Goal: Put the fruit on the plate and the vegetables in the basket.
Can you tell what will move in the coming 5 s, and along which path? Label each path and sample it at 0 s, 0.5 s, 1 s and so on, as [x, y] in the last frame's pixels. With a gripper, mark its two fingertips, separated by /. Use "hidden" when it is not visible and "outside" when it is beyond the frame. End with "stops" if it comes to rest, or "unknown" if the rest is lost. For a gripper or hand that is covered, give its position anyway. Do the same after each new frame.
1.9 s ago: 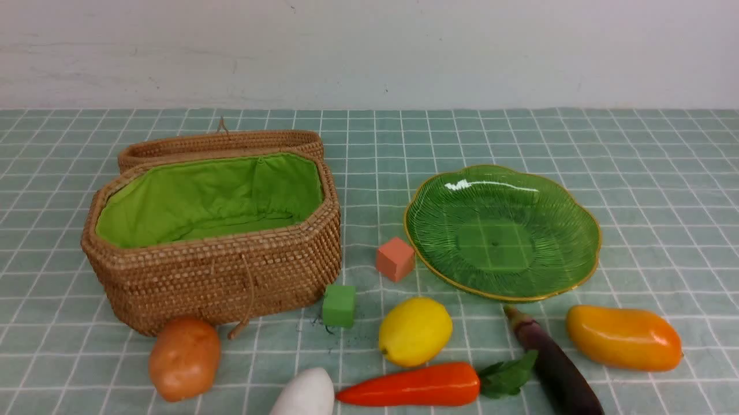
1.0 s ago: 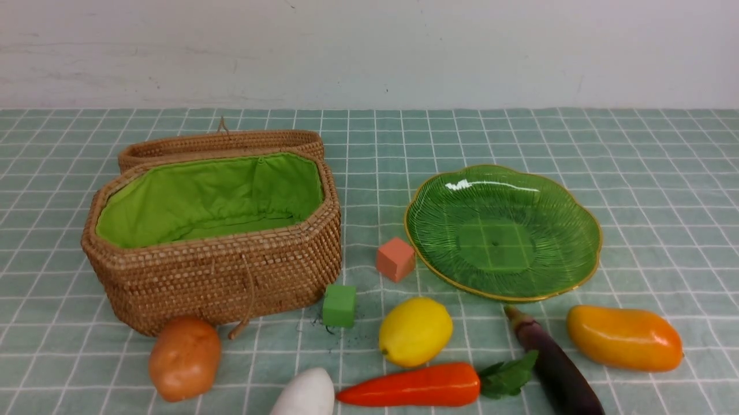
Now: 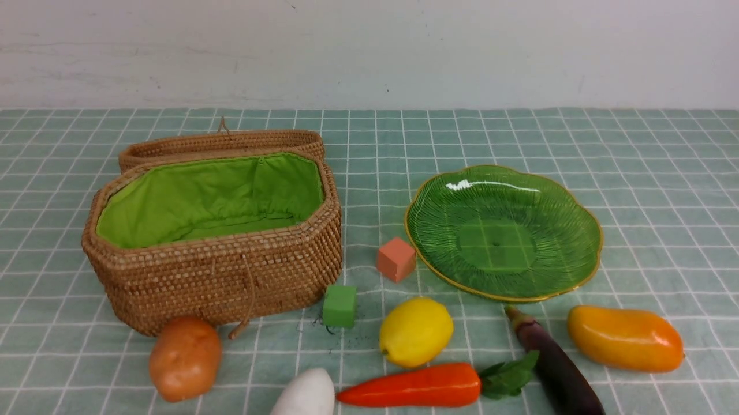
brown potato: [185, 359] [185, 359] [185, 359] [185, 359] [185, 359] [185, 359] [185, 359] [185, 361] [187, 360] [175, 374] [174, 378]
robot's left gripper: outside outside outside outside outside [50, 357]/[80, 351] [120, 357]/[194, 364] [154, 349]/[222, 354] [168, 344]/[220, 348] [163, 348]/[211, 356] [169, 350]/[181, 352]

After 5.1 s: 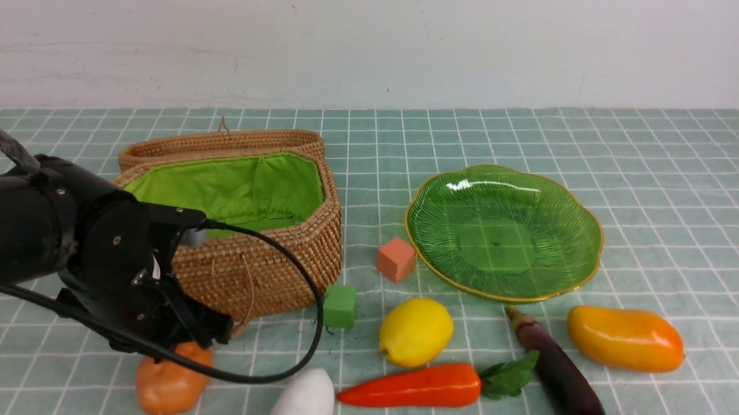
brown potato: [174, 378] [173, 375] [172, 378] [163, 352] [153, 326] [177, 299] [209, 272] [241, 246] stops
robot's left gripper: [175, 351]/[175, 351] [146, 349]/[195, 357] [148, 358]/[216, 369] [150, 373]/[210, 383] [126, 335]/[195, 338] [137, 167]/[206, 162] [152, 174]/[223, 174] [129, 171]/[199, 172] outside outside outside

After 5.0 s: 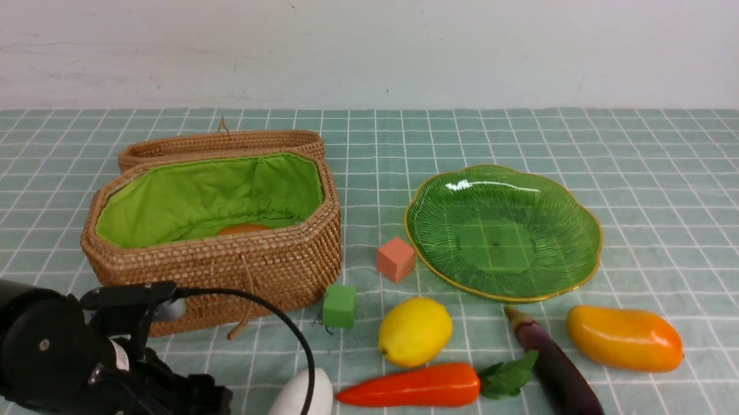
orange-red persimmon: hidden hidden [173, 413] [311, 297] [480, 219] [484, 232] [471, 247] [464, 253] stops
white radish with leaves: [299, 407] [299, 407] [299, 407] [299, 407] [299, 407] [299, 407] [299, 407] [299, 407] [299, 407] [288, 395] [259, 359]
robot's left gripper: outside outside [140, 406]/[197, 409] [281, 275]/[329, 271] [460, 205]/[506, 199] [465, 230]/[509, 220] [431, 205]/[489, 207] [267, 198]/[325, 219] [230, 405]/outside outside [224, 300]/[282, 301]

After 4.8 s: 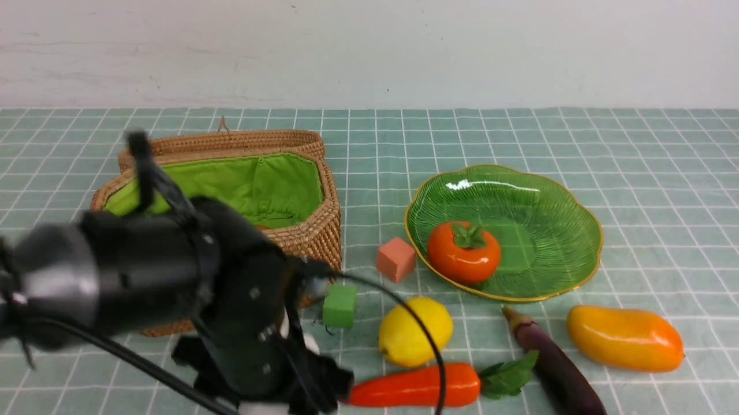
white radish with leaves: [277, 384] [232, 323] [187, 262] [162, 225] stops
robot's left gripper: [259, 402]/[315, 414] [138, 138]/[192, 161] [166, 135]/[213, 170] [118, 118]/[174, 148] outside outside outside outside outside stops

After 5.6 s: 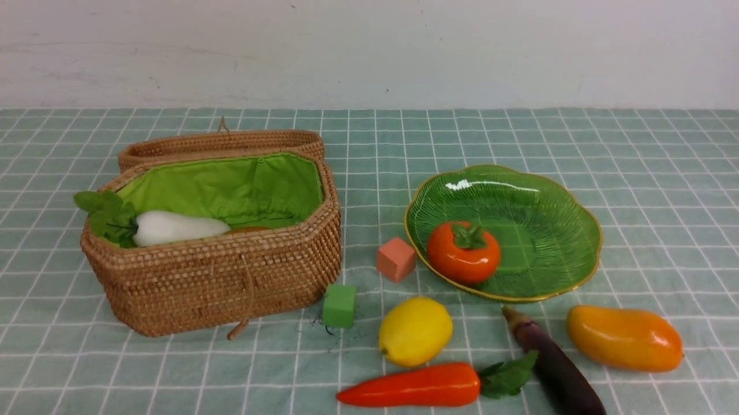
purple eggplant: [558, 368] [558, 368] [558, 368] [558, 368] [560, 364] [554, 310] [454, 156] [244, 103] [238, 172] [236, 209] [236, 209]
robot's right gripper: outside [672, 359]/[697, 354] [589, 381]/[631, 366] [541, 405]/[593, 393] outside [558, 367]/[595, 358] [469, 179]/[498, 170] [226, 170]/[254, 147] [267, 206]/[306, 168] [438, 332]/[427, 274] [420, 357]/[400, 302]

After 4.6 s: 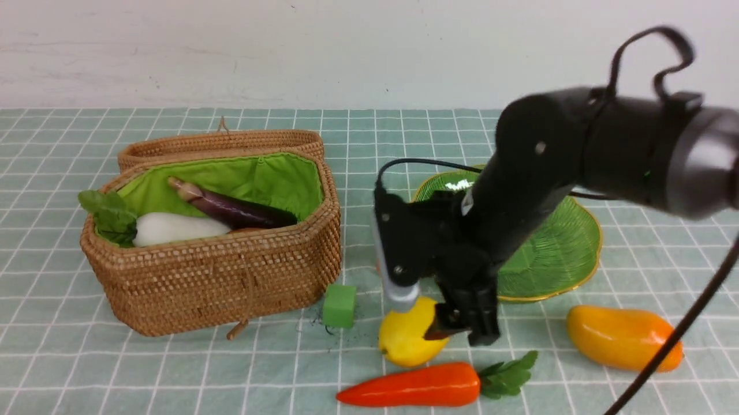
yellow lemon: [416, 332] [413, 331] [406, 322] [407, 310] [407, 298] [408, 293] [409, 299] [423, 278] [468, 210] [506, 174] [497, 185]
robot's right gripper: [432, 337]/[415, 280] [419, 360]/[399, 306] [411, 352]/[398, 303] [415, 347]/[403, 299] [419, 255]/[419, 255] [404, 289]/[401, 246] [398, 325]/[396, 279] [401, 317]/[397, 272] [469, 208]/[488, 175] [482, 200]/[512, 178] [500, 197]/[534, 173]

